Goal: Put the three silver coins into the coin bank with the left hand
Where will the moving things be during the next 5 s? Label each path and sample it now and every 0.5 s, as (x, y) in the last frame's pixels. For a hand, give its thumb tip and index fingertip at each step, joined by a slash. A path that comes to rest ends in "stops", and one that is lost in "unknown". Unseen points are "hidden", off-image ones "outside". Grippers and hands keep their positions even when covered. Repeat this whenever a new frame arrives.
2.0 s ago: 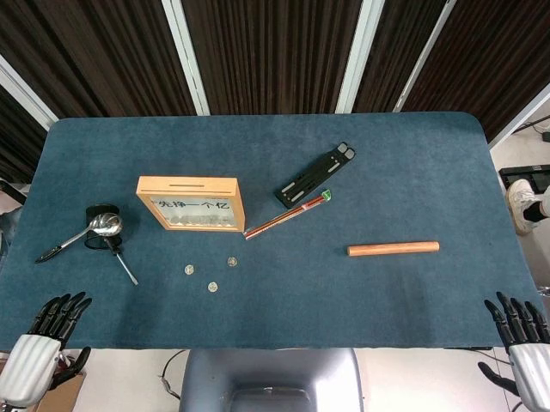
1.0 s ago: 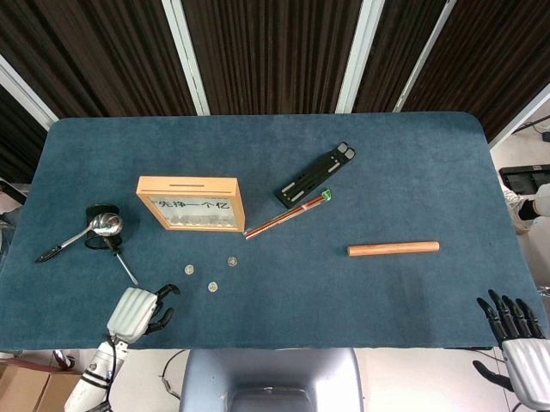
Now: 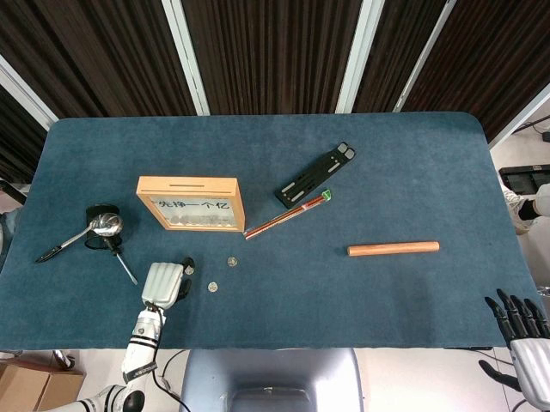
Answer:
silver coin: (189, 270) (189, 270) (189, 269) (188, 269) (187, 270) hidden hidden (156, 184) (171, 177) (179, 181) (183, 183)
left robot hand: (189, 280)/(192, 267) (189, 279)/(192, 269) (187, 276)/(190, 266) (187, 274)/(190, 267) (187, 272)/(189, 266) (187, 269)/(189, 265) (176, 239)/(178, 235) (156, 186)/(157, 182) (171, 179)/(172, 175) (177, 183)/(179, 180) (182, 184)/(184, 181)
right robot hand: (480, 361)/(486, 298) (481, 362)/(488, 298) (482, 361)/(489, 298) (483, 362)/(491, 298) (485, 362)/(493, 299) (485, 363)/(492, 299) (484, 362)/(490, 298) (483, 362)/(490, 297) (488, 363)/(497, 298) stops

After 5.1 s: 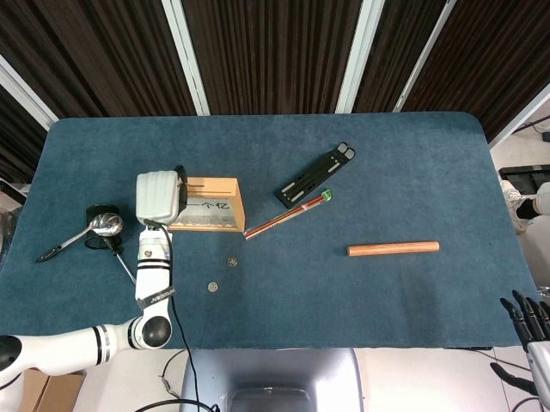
left robot hand: (183, 185)/(185, 181) (198, 197)/(202, 178) (214, 272)/(220, 257) (212, 300)/(218, 287) (210, 297)/(216, 286) (209, 295)/(214, 285) (209, 294)/(213, 284) (209, 292)/(214, 284) (208, 292)/(211, 285) (209, 290)/(211, 285) (207, 281)/(209, 277)
right robot hand: (491, 364)/(501, 299) (490, 364)/(499, 299) (484, 367)/(491, 302) stops

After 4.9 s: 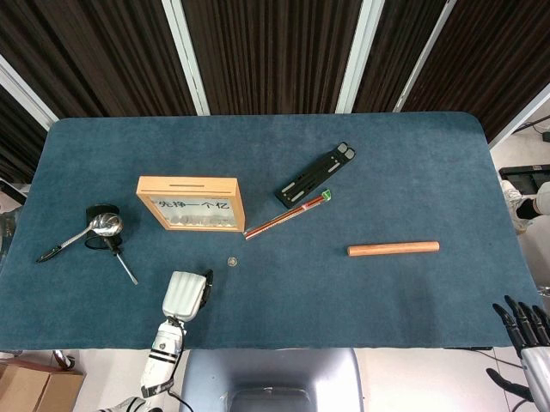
silver coin: hidden (199, 244) (188, 178) (188, 181) (190, 184) (190, 184) (190, 185) hidden hidden hidden hidden
left robot hand: (208, 287)/(211, 282) (198, 245)/(200, 241) (187, 179)/(188, 175) (186, 183)/(188, 179) (189, 185)/(190, 181) (188, 186)/(190, 181) (191, 190)/(194, 182) (203, 209)/(209, 184) (191, 289)/(198, 274) (209, 287)/(214, 274) (219, 274)/(223, 260)

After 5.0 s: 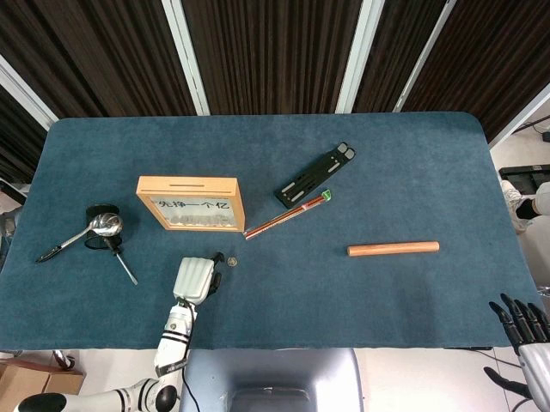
silver coin: (232, 262) (232, 262) (232, 262) (232, 262) (232, 262) (232, 262) (230, 265) (229, 264) (230, 262) (226, 245) (203, 202)
left robot hand: (219, 274)/(223, 260) (229, 272)/(233, 260) (228, 270)/(232, 259) (228, 269)/(232, 259) (230, 268)/(234, 259) (230, 268)/(233, 260) (229, 267)/(232, 261) (229, 266)/(231, 261) (229, 265)/(231, 260) (225, 247)/(226, 243) (202, 204)/(203, 199)

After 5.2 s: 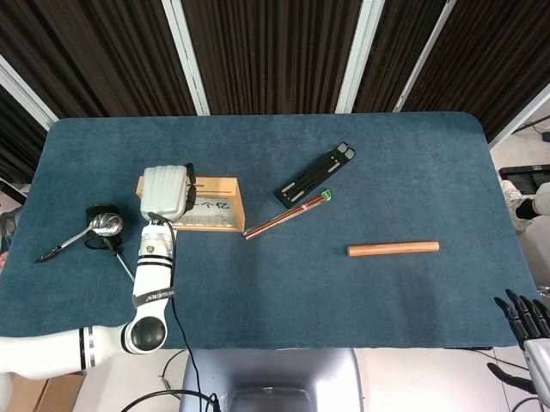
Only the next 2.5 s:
silver coin: (193, 185) (189, 181) (191, 182) (191, 181) (204, 212) hidden
left robot hand: (192, 186)/(193, 182) (189, 182)/(189, 178) (190, 184)/(191, 179) (190, 184)/(192, 179) (191, 186)/(194, 177) (200, 192)/(205, 169)

